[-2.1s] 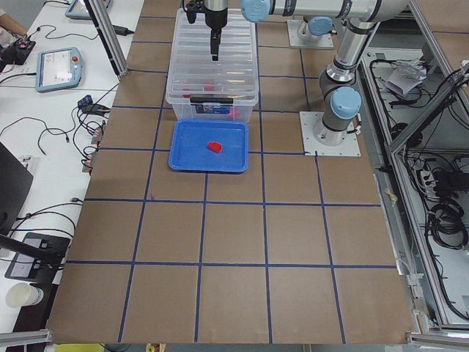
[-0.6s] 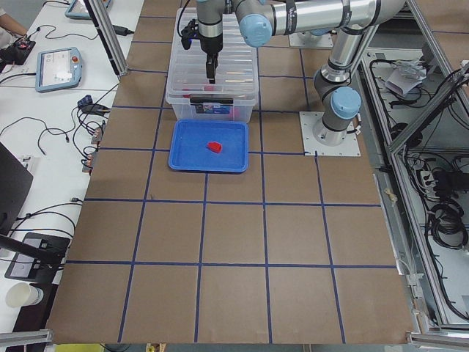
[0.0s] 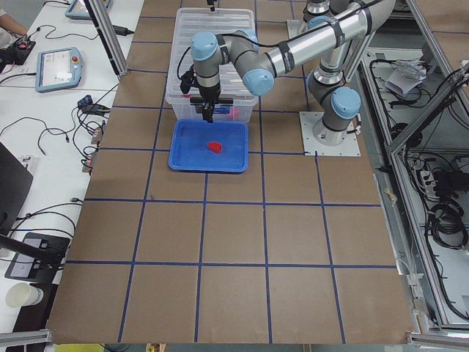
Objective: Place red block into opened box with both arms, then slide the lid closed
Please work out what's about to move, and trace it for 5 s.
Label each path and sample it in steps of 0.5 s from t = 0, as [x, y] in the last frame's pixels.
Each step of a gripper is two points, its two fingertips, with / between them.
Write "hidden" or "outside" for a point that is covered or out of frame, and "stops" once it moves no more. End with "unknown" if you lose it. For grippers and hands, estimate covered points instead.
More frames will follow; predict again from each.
red block: [214, 147] [214, 147] [214, 147] [214, 147] [214, 147] [215, 147] [212, 142] [207, 130] [207, 114] [210, 96] [212, 79]
clear ribbed plastic lid: [214, 50] [214, 49] [214, 49] [214, 46] [214, 41] [214, 36] [214, 31] [215, 26] [215, 24] stops
left gripper: [210, 122]/[207, 117] [209, 132]/[209, 127] [208, 142]/[210, 137] [209, 150]/[212, 144] [211, 153]/[215, 146] [211, 153]/[214, 148] [208, 147]/[211, 142] [203, 134]/[206, 129] [202, 119]/[205, 114] [206, 100]/[207, 96] [210, 83]/[210, 79]

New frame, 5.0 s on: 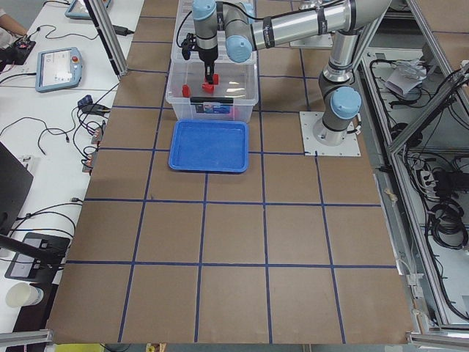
red block: [213, 78] [212, 82] [211, 86] [211, 91] [212, 95] [212, 100] hidden hidden hidden hidden hidden
left gripper: [210, 83]/[210, 78] [209, 86]/[210, 82] [208, 90]/[209, 85] [209, 94]/[209, 89] [209, 98]/[210, 93] [209, 102]/[210, 96] [208, 86]/[209, 80] [208, 68]/[208, 62] [207, 59]/[208, 54] [209, 60]/[210, 54] [212, 60]/[212, 54]

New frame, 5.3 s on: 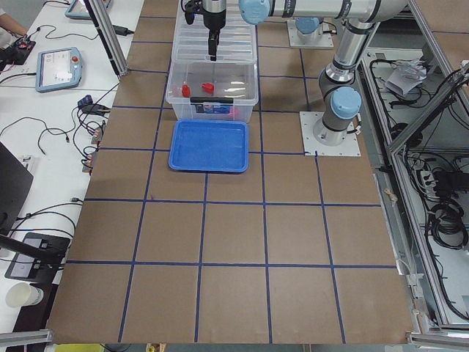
clear ribbed plastic lid: [215, 22] [215, 22] [215, 27] [214, 33] [214, 41] [214, 46] stops

